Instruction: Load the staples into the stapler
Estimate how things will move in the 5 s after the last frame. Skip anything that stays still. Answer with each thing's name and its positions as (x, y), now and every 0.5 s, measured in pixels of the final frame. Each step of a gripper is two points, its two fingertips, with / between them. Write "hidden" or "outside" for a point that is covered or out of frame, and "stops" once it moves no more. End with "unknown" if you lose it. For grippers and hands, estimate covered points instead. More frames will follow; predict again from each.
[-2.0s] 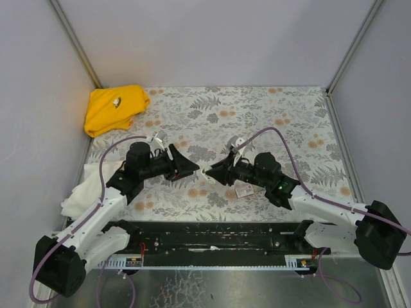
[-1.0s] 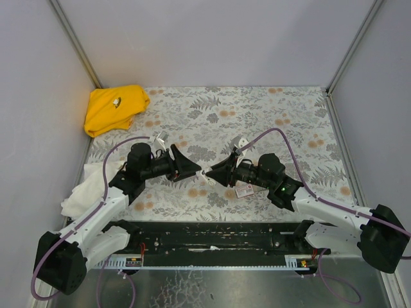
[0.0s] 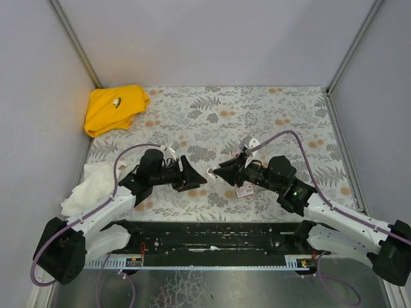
robot's left gripper: (201, 185)/(207, 181) (195, 176)/(203, 173) (200, 164)/(207, 162) (201, 176)/(207, 174) (206, 192)/(213, 191) (191, 182)/(204, 183) (212, 179)/(219, 189) (217, 182)/(218, 185) (212, 176)/(214, 177) (213, 168)/(217, 168) (214, 171)/(217, 170)
robot's right gripper: (215, 169)/(217, 165) (216, 164)/(218, 160) (211, 172)/(213, 168) (211, 172)/(213, 168) (214, 164)/(216, 160) (215, 163)/(217, 160) (210, 168)/(211, 164) (207, 170)/(208, 167) (216, 166)/(224, 154) (236, 154)/(254, 155) (232, 161)/(250, 161)

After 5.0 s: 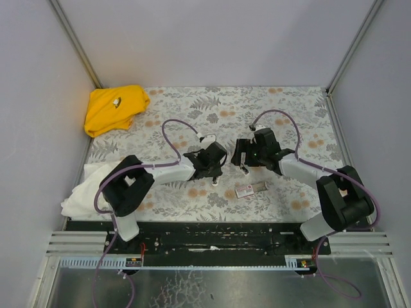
robot's left gripper: (214, 171)/(218, 170) (212, 174)/(220, 172) (217, 178)/(227, 176) (213, 171)/(229, 171) (252, 177)/(258, 181) (254, 182)/(258, 184) (254, 186)/(257, 188) (256, 187)/(257, 187) (256, 187)/(256, 187) (252, 180)/(253, 180) (229, 164)/(229, 164)
robot's right gripper: (232, 161)/(249, 161) (230, 166)/(245, 166) (227, 168)/(240, 168) (239, 164)/(254, 164) (262, 178)/(275, 181) (269, 178)/(282, 184) (274, 179)/(286, 185) (275, 179)/(287, 185) (274, 178)/(286, 184) (266, 174)/(279, 179) (242, 162)/(248, 160)

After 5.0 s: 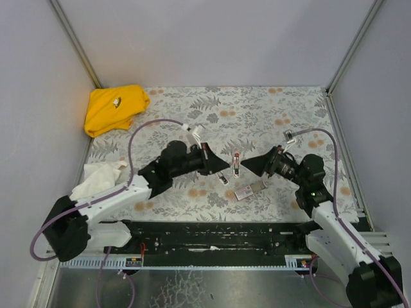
robot's left gripper: (229, 164)/(229, 164) (224, 157)/(224, 157) (222, 160)/(222, 160) (221, 159)/(221, 159) (220, 159)/(220, 159) (220, 159)/(220, 159) (220, 160)/(220, 160) (220, 160)/(219, 160) (205, 147)/(206, 151) (159, 130)/(181, 130) (148, 141)/(172, 140)
robot's right gripper: (241, 161)/(247, 159) (229, 159)/(227, 152) (226, 157)/(223, 151) (225, 160)/(221, 153) (223, 162)/(220, 156) (221, 160)/(218, 155) (220, 160)/(218, 157) (220, 159)/(219, 157) (221, 158)/(221, 156) (221, 161)/(223, 160) (221, 168)/(222, 167)

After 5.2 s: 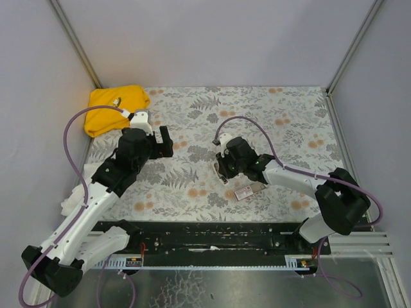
robot's left gripper: (148, 142)/(172, 141) (147, 143)/(171, 142) (146, 143)/(170, 143) (146, 143)/(170, 143) (146, 143)/(170, 143) (146, 144)/(170, 143) (161, 147)/(183, 147) (197, 159)/(212, 160) (204, 166)/(216, 167) (211, 166)/(217, 167) (212, 165)/(216, 166)
robot's right gripper: (220, 171)/(222, 170) (221, 173)/(223, 172) (221, 173)/(223, 171) (221, 174)/(223, 173) (221, 175)/(223, 174) (221, 177)/(225, 173) (218, 173)/(229, 166) (228, 174)/(240, 171) (223, 175)/(235, 172) stops

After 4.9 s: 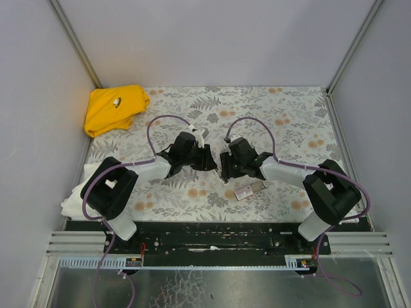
white stapler: (221, 174) (221, 174) (221, 174) (215, 169) (209, 164) (209, 164) hidden hidden hidden hidden hidden
robot's left gripper: (212, 165)/(216, 166) (214, 165)/(216, 166) (215, 166)/(218, 167) (208, 161)/(210, 161) (193, 156)/(208, 159) (227, 149)/(242, 157) (230, 164)/(239, 171) (230, 174)/(232, 176) (238, 170)/(241, 170) (236, 170)/(238, 170) (236, 170)/(238, 169)
robot's right gripper: (223, 175)/(233, 172) (223, 175)/(234, 172) (227, 177)/(239, 174) (227, 173)/(241, 170) (248, 174)/(263, 174) (262, 169)/(276, 172) (259, 172)/(272, 176) (254, 167)/(268, 175) (242, 161)/(256, 170) (239, 157)/(253, 165) (237, 157)/(245, 161)

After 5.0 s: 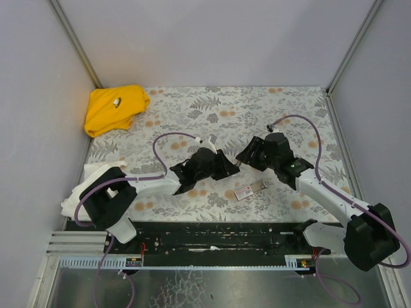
pink stapler: (237, 165) (237, 164) (235, 159) (228, 152) stops
robot's left gripper: (236, 170)/(238, 169) (236, 170)/(239, 168) (207, 152)/(222, 146) (161, 140)/(179, 133) (159, 144)/(178, 139) (188, 156)/(205, 158) (225, 172)/(237, 175) (218, 181)/(229, 182) stops
robot's right gripper: (237, 157)/(246, 161) (237, 155)/(241, 156) (235, 149)/(240, 149) (224, 146)/(228, 144) (221, 152)/(231, 148) (234, 147)/(249, 145) (258, 170)/(266, 171) (255, 182)/(260, 181) (260, 185)/(264, 184) stops

